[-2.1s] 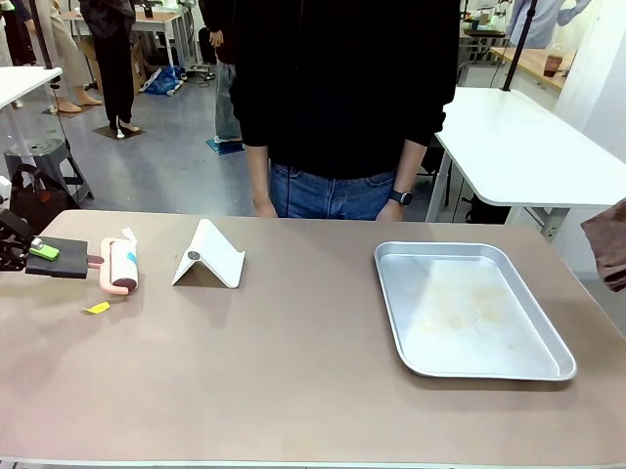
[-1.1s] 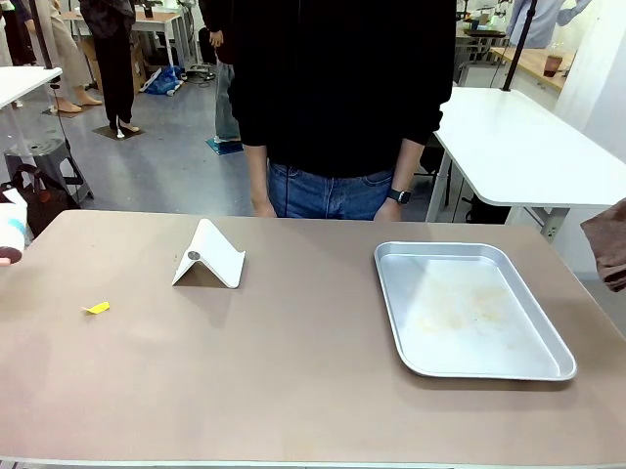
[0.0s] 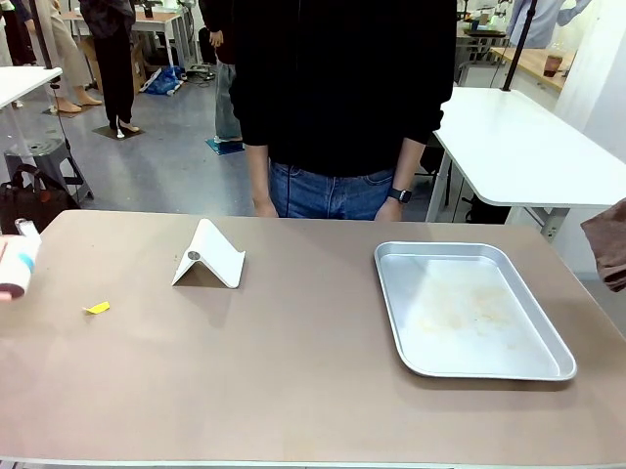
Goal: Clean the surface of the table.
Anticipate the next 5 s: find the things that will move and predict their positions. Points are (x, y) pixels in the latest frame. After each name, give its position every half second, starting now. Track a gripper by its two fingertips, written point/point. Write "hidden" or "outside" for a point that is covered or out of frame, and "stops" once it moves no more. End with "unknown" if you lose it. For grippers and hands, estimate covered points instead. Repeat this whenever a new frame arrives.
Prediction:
pink lint roller with black handle: (8, 267) (20, 309) (33, 312) (49, 314) (75, 309) (91, 296) (74, 258) (40, 232) (14, 211) stops
pink paper scrap: hidden hidden hidden (68, 297) (124, 311) hidden hidden hidden hidden hidden hidden
robot's left gripper: outside outside outside outside (33, 303)/(30, 311) (59, 293)/(57, 301) (26, 246)/(28, 256) outside outside stops

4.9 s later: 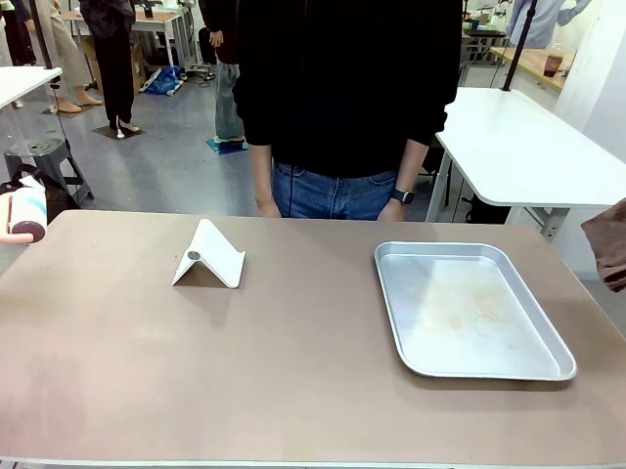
pink lint roller with black handle: (14, 213) (19, 208) (45, 192) (97, 184) (140, 194) (148, 197) (148, 197) (150, 198) (168, 204) (209, 220) (222, 232)
brown towel: (618, 242) (618, 238) (589, 229) (479, 224) (413, 222) (405, 221) (407, 221) (405, 222) (389, 230) (347, 253) (335, 266)
robot's left gripper: outside outside outside (49, 170)/(53, 182) (108, 178)/(108, 189) (110, 181)/(111, 192) (112, 182)/(112, 192) (112, 182)/(112, 192) (135, 183)/(133, 194) (184, 201)/(179, 210) (204, 218)/(198, 226)
robot's right gripper: outside outside (619, 210)/(623, 205) (494, 209)/(496, 204) (405, 208)/(405, 204) (417, 204)/(418, 199) (412, 206)/(412, 201) (412, 206)/(412, 201) (390, 215)/(390, 211) (343, 240)/(342, 237) (332, 253)/(330, 249)

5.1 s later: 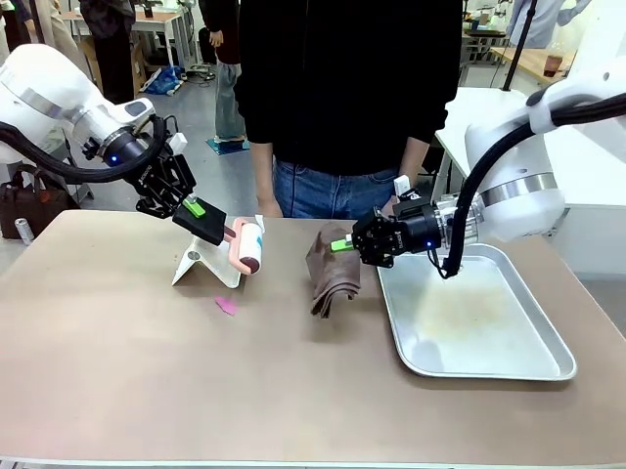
brown towel: (334, 268) (340, 270) (339, 272) (336, 279) (340, 286) (342, 290) (343, 291) (347, 293) (348, 291) (345, 289) (342, 291)
robot's left gripper: (203, 217)/(197, 225) (205, 223)/(199, 230) (201, 223)/(195, 230) (201, 226)/(194, 233) (201, 227)/(194, 233) (200, 227)/(193, 233) (205, 216)/(180, 237) (200, 215)/(176, 235) (189, 192)/(161, 219) (177, 167)/(154, 198) (156, 172)/(137, 206)
robot's right gripper: (333, 253)/(332, 250) (340, 255)/(338, 252) (339, 257)/(337, 254) (334, 265)/(332, 262) (341, 276)/(338, 274) (345, 277)/(339, 273) (359, 282)/(334, 262) (359, 284)/(334, 264) (362, 278)/(334, 256) (376, 246)/(345, 235) (392, 238)/(359, 223)

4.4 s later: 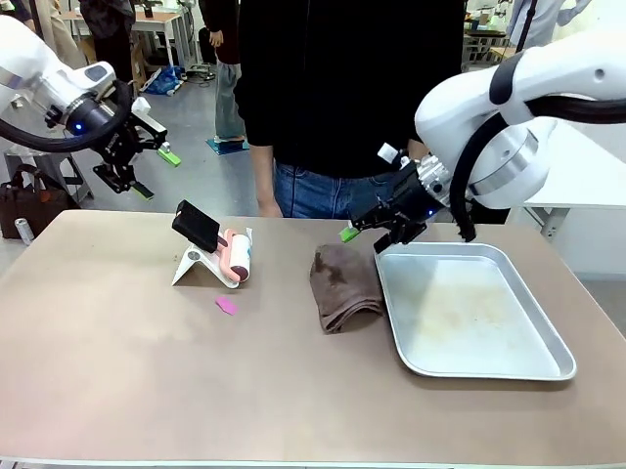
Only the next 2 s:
robot's left gripper: (179, 168)/(155, 199) (165, 173)/(144, 205) (81, 171)/(78, 216) (8, 176)/(24, 229) (7, 167)/(30, 221)
robot's right gripper: (373, 252)/(342, 238) (386, 235)/(352, 223) (440, 245)/(418, 209) (520, 248)/(527, 192) (533, 253)/(551, 197)

